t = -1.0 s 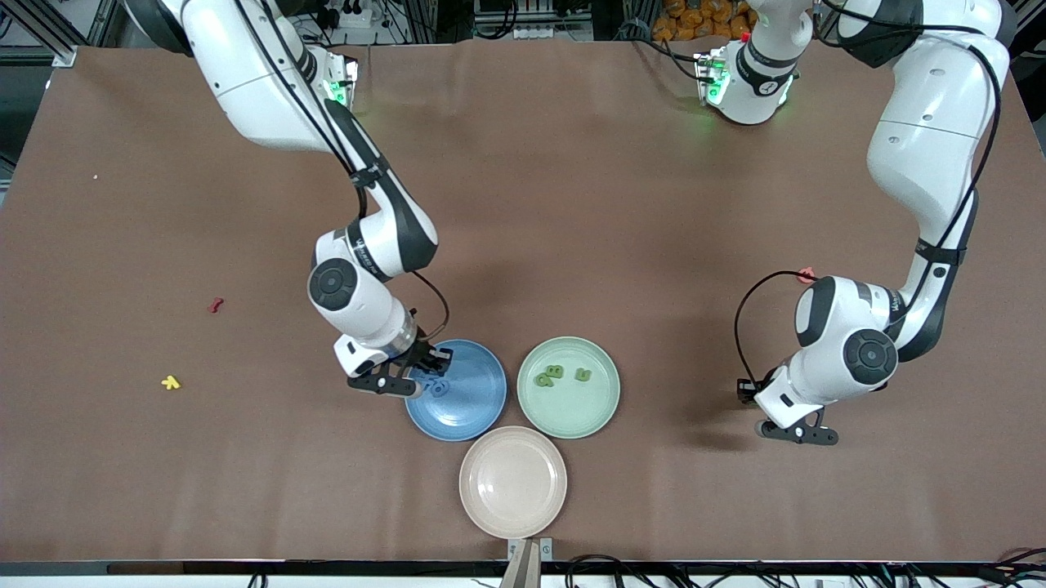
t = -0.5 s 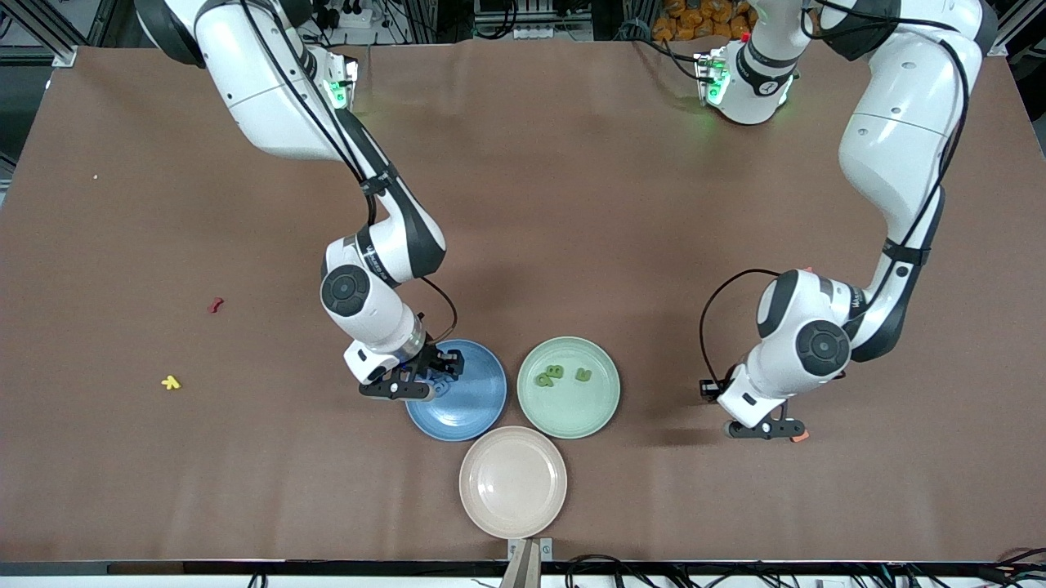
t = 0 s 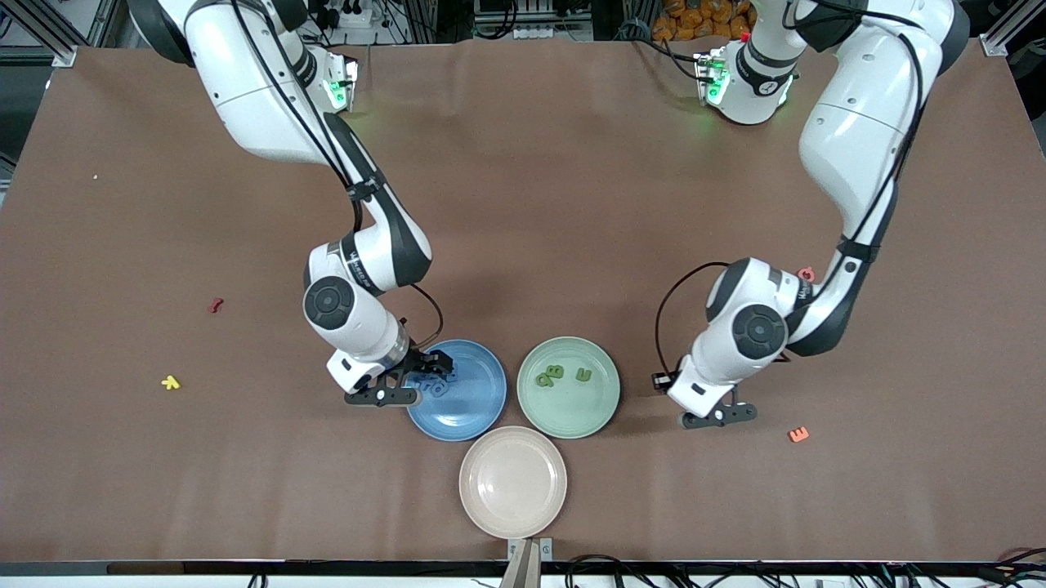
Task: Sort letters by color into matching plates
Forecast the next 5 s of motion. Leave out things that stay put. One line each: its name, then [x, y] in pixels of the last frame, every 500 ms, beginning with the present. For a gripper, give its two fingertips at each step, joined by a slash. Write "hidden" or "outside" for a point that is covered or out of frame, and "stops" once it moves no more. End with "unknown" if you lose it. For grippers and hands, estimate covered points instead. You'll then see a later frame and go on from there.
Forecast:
robot's left gripper: [664, 389]/[681, 387] [620, 379]/[636, 375] [597, 378]/[613, 374] [585, 380]/[616, 372] [612, 389]/[656, 382] [683, 359]/[731, 351] [699, 312]/[744, 301] [702, 256]/[746, 246] [723, 216]/[769, 204] [755, 236]/[808, 222] [824, 257]/[886, 244]
robot's right gripper: [400, 375]/[443, 374] [331, 389]/[376, 385] [222, 405]/[271, 400] [150, 392]/[201, 387] [92, 336]/[148, 331] [41, 267]/[101, 270] [35, 220]/[99, 222] [40, 220]/[104, 223] [41, 225]/[105, 228] stops

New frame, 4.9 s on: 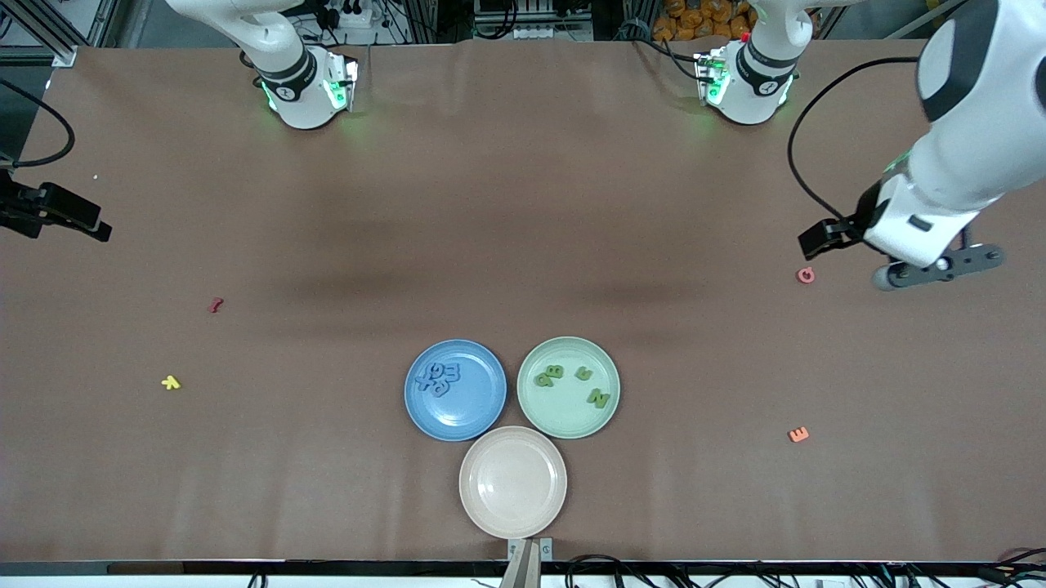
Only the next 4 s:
robot's left gripper: [807, 256]/[867, 242] [839, 240]/[907, 228] [845, 211]/[915, 213] [846, 213]/[914, 218] [838, 213]/[906, 219] [847, 217]/[919, 221] [858, 219]/[931, 222] stops
robot's right gripper: [43, 232]/[107, 235] [43, 232]/[107, 235] [62, 233]/[125, 234] stops

